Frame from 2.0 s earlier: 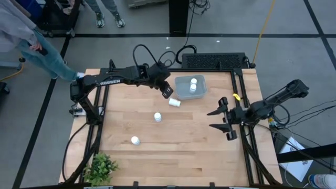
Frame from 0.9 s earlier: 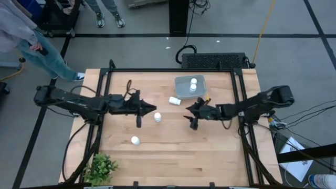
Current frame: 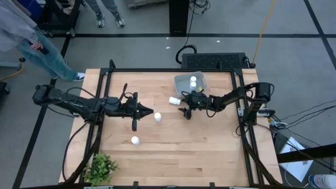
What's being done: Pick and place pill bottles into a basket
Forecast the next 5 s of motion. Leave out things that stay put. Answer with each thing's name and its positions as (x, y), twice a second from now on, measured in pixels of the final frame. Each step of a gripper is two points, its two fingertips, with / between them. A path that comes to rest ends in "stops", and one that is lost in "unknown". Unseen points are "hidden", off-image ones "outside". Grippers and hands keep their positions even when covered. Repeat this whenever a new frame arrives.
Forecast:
white pill bottle: (175, 101) (174, 101) (172, 104) (170, 104) (167, 104) (167, 103) (167, 102) (168, 101) (169, 99) stops
robot's left gripper: (154, 111)/(154, 112) (153, 113)/(153, 115) (153, 113)/(153, 115) (153, 114)/(153, 115) (152, 118)/(152, 120) (152, 120)/(152, 121) stops
robot's right gripper: (178, 108)/(181, 101) (178, 106)/(181, 99) (177, 112)/(180, 104) (169, 112)/(175, 105) (168, 109)/(174, 103) (166, 110)/(172, 103) (169, 108)/(176, 102) (170, 109)/(177, 102) (169, 110)/(174, 103) (166, 112)/(169, 102) (167, 99)/(167, 90)

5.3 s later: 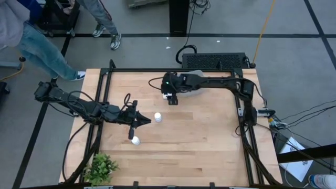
white pill bottle: (168, 96) (168, 99) (168, 101) (167, 103) (168, 102) (172, 107) (178, 115) (177, 120) (174, 121) (173, 122) (172, 123)
robot's left gripper: (151, 121)/(151, 122) (151, 122)/(151, 123) (151, 122)/(151, 123) (151, 122)/(151, 123) (151, 121)/(151, 122) (150, 122)/(150, 124) (155, 117)/(156, 121) (162, 113)/(164, 122) (165, 116)/(167, 125) (168, 118)/(170, 127) (168, 120)/(170, 127)
robot's right gripper: (166, 96)/(167, 87) (172, 101)/(171, 93) (172, 104)/(171, 96) (171, 104)/(170, 100) (172, 103)/(172, 99) (177, 106)/(176, 102) (184, 118)/(184, 114) (181, 122)/(181, 117) (175, 123)/(175, 118) stops

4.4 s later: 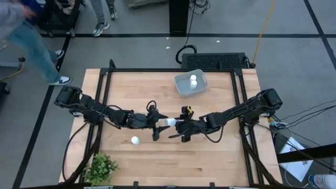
robot's right gripper: (175, 123)/(175, 119) (175, 124)/(175, 119) (173, 124)/(173, 120) (173, 125)/(173, 120) (174, 127)/(174, 120) (179, 123)/(179, 116) (187, 124)/(188, 116) (193, 125)/(191, 118) (185, 127)/(182, 118) (179, 128)/(177, 120) (178, 127)/(176, 120)

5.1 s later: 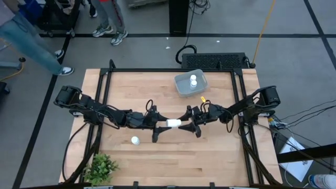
white pill bottle: (174, 123) (175, 122) (179, 117) (185, 98) (186, 79) (184, 67) (195, 65) (198, 72) (201, 78) (202, 81) (200, 82)
robot's left gripper: (171, 120)/(171, 128) (171, 119)/(171, 127) (165, 111)/(166, 120) (159, 102)/(163, 111) stops
robot's right gripper: (178, 127)/(176, 121) (178, 126)/(177, 121) (184, 122)/(182, 117) (188, 103)/(190, 99) (188, 83)/(191, 79) (186, 70)/(188, 66) (199, 71)/(203, 68) (201, 79)/(205, 76) (205, 84)/(208, 81) (204, 85)/(207, 81) (204, 87)/(206, 83)

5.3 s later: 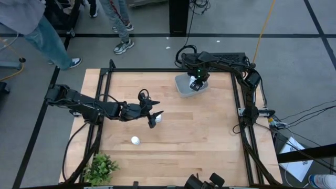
robot's left gripper: (160, 102)/(163, 111) (160, 102)/(163, 111) (160, 102)/(163, 111) (160, 103)/(163, 111) (160, 103)/(163, 111) (160, 103)/(163, 111) (155, 104)/(158, 113) (147, 101)/(150, 111) stops
robot's right gripper: (202, 86)/(204, 83) (203, 88)/(205, 84) (201, 89)/(204, 85) (199, 87)/(202, 82) (202, 86)/(204, 81) (195, 83)/(198, 77) (171, 106)/(172, 100) (163, 117)/(163, 109) (159, 118)/(159, 108) (156, 119)/(156, 110) (156, 120)/(156, 111)

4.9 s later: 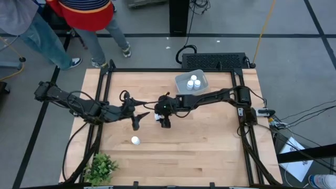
white pill bottle: (158, 117) (158, 117) (158, 117) (158, 117) (164, 104) (175, 79) (179, 75) (181, 78) (183, 80) stops
robot's right gripper: (156, 120)/(156, 111) (157, 121)/(157, 112) (157, 120)/(157, 114) (157, 119)/(157, 114) (161, 108)/(161, 103) (172, 80)/(174, 75) (176, 75)/(178, 70) (178, 78)/(180, 74) (179, 81)/(181, 77) stops

